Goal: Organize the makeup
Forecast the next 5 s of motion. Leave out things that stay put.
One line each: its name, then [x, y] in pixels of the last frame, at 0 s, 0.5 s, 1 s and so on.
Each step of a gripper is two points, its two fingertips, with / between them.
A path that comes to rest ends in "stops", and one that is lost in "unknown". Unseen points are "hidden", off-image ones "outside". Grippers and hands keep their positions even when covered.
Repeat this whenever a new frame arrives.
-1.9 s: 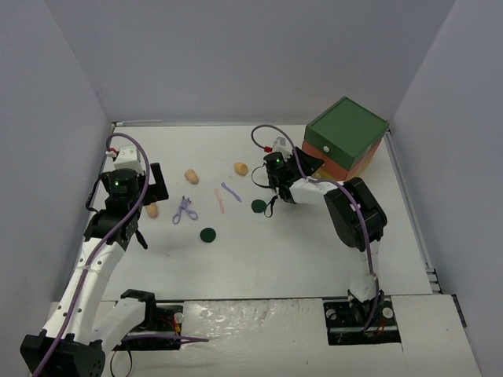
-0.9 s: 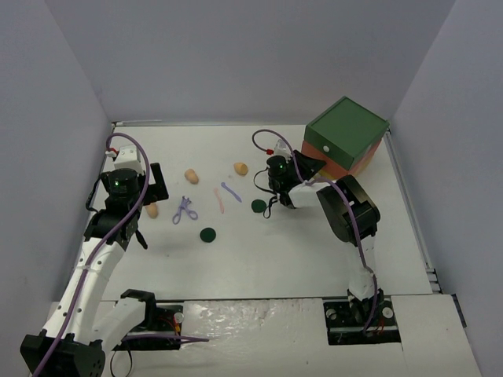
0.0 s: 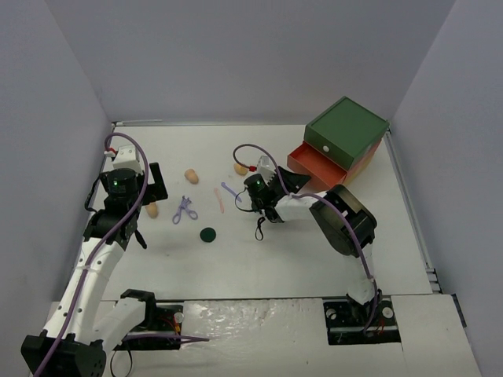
red drawer: [324, 163] [319, 167] [316, 170] stops
dark green round puff: [259, 206] hidden hidden hidden [259, 206] hidden hidden hidden hidden hidden [316, 178]
robot's right gripper: [306, 179]/[308, 177] [302, 184]/[304, 182] [296, 187]/[299, 184] [273, 187]/[288, 174] [249, 184]/[271, 172] [247, 203]/[261, 197] [252, 204]/[258, 202] [257, 198]/[259, 198] [305, 153]/[308, 153] [287, 158]/[309, 154] [210, 216]/[229, 198]

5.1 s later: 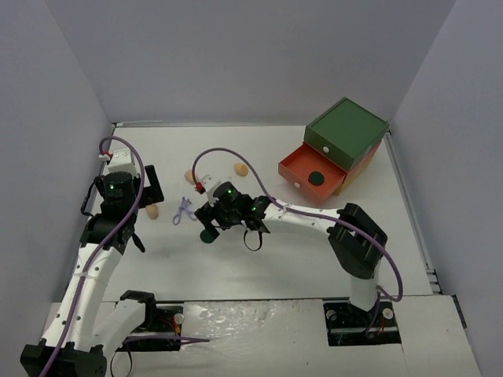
dark green round puff: [207, 235] [207, 235] hidden hidden hidden [303, 175] [303, 175] [303, 175] hidden hidden hidden
beige gourd-shaped makeup sponge: [152, 210] [152, 210] [152, 210] [152, 210] [152, 210] [152, 210] [152, 210] [157, 205] [194, 170] [277, 151] hidden
robot's left gripper: [123, 191]/[155, 184] [121, 191]/[153, 184] [120, 191]/[153, 184] [123, 192]/[155, 185] [127, 195]/[158, 189] [134, 198]/[164, 192] [134, 208]/[155, 200] [150, 207]/[152, 207] [179, 171]/[180, 170] [274, 143]/[276, 143] [297, 151]/[318, 156]
robot's right gripper: [207, 227]/[224, 209] [199, 245]/[214, 228] [206, 233]/[208, 231] [260, 174]/[262, 173] [300, 159]/[316, 154] [292, 152]/[322, 145] [291, 163]/[320, 155] [286, 166]/[314, 157] [280, 174]/[306, 165] [295, 169]/[324, 157] [298, 176]/[326, 165]

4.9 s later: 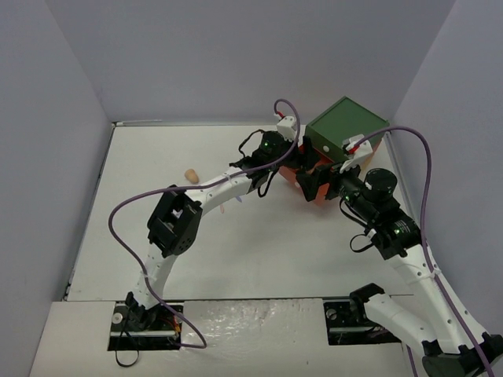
beige gourd-shaped makeup sponge: [192, 177] [192, 177] [192, 177] hidden [244, 155] [279, 166] [305, 174] hidden hidden hidden hidden
robot's left gripper: [302, 153]/[319, 158] [252, 137]/[279, 140] [183, 169]/[207, 164] [188, 179]/[200, 176] [218, 164]/[220, 163] [292, 147]/[298, 147] [297, 155]/[320, 159] [192, 140]/[222, 137] [131, 179]/[164, 176] [131, 186]/[164, 183] [132, 186]/[165, 183]
robot's right gripper: [297, 176]/[325, 164] [299, 177]/[328, 166] [298, 181]/[327, 170] [299, 182]/[327, 171] [299, 182]/[328, 171] [302, 182]/[331, 171] [303, 182]/[332, 172] [272, 160]/[299, 148] [231, 170]/[250, 158] [235, 174]/[243, 169] [246, 160]/[249, 159]

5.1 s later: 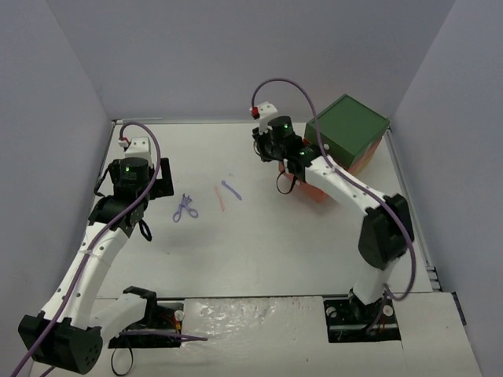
red drawer: [315, 170] [315, 170] [315, 170] [316, 170] [325, 163] [337, 154] stops
dark green round puff: hidden [316, 178] hidden hidden [330, 174] hidden hidden hidden hidden hidden hidden
beige gourd-shaped makeup sponge: hidden [294, 165] hidden hidden [303, 159] hidden hidden hidden hidden hidden hidden
robot's right gripper: [259, 151]/[262, 149] [304, 163]/[323, 161] [285, 168]/[309, 161] [263, 193]/[285, 182] [278, 186]/[301, 174] [292, 171]/[316, 160] [296, 169]/[320, 157] [292, 169]/[316, 155] [286, 188]/[307, 172] [297, 192]/[318, 177] [298, 189]/[320, 174]

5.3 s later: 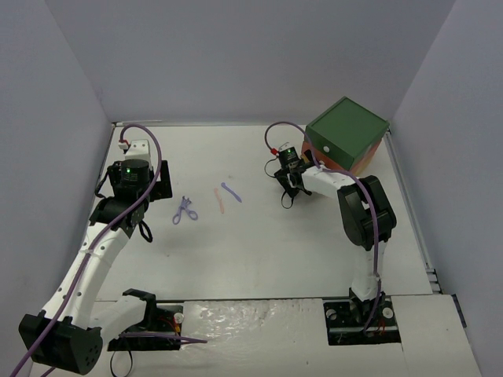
yellow drawer: [336, 163] [336, 163] [336, 163] [326, 169] [316, 177] [310, 181] [304, 185] stops
slim purple makeup applicator: [231, 192] [231, 192] [231, 192] [231, 192] [231, 192] [231, 192] [231, 192] [231, 192] [231, 192] [231, 192] [245, 187]
robot's right gripper: [299, 189]/[320, 174] [298, 189]/[319, 174] [296, 190]/[317, 175] [285, 197]/[306, 182] [275, 204]/[296, 189] [265, 209]/[286, 193] [253, 197]/[276, 180] [236, 190]/[249, 180] [228, 192]/[235, 185] [225, 190]/[228, 188] [235, 189]/[238, 187]

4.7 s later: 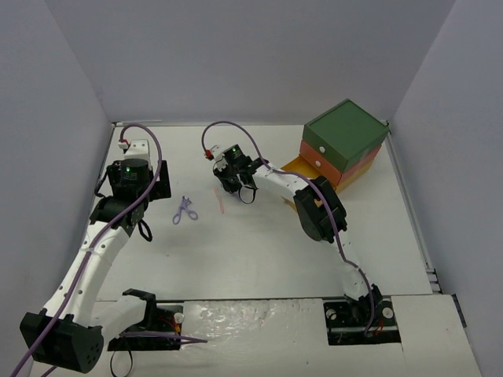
slim purple makeup applicator: [231, 192] [253, 185] [298, 177] hidden hidden hidden hidden hidden hidden [292, 195] [292, 195]
pink eyebrow razor: [219, 200] [219, 200] [219, 200] [219, 200] [219, 200] [219, 200] [253, 193] [292, 185] hidden [298, 196] [298, 196]
robot's left gripper: [129, 187]/[161, 184] [129, 187]/[161, 184] [129, 187]/[161, 184] [128, 187]/[161, 184] [128, 187]/[161, 184] [128, 187]/[160, 184] [128, 187]/[161, 184] [130, 187]/[162, 184] [130, 187]/[163, 184] [126, 187]/[159, 184] [114, 187]/[148, 181]
robot's right gripper: [226, 190]/[228, 188] [244, 180]/[246, 178] [291, 174]/[297, 171] [242, 176]/[263, 165] [209, 200]/[226, 190] [215, 196]/[219, 193] [235, 199]/[238, 197] [293, 167]/[296, 166] [280, 179]/[304, 170] [202, 205]/[220, 189] [186, 224]/[199, 208]

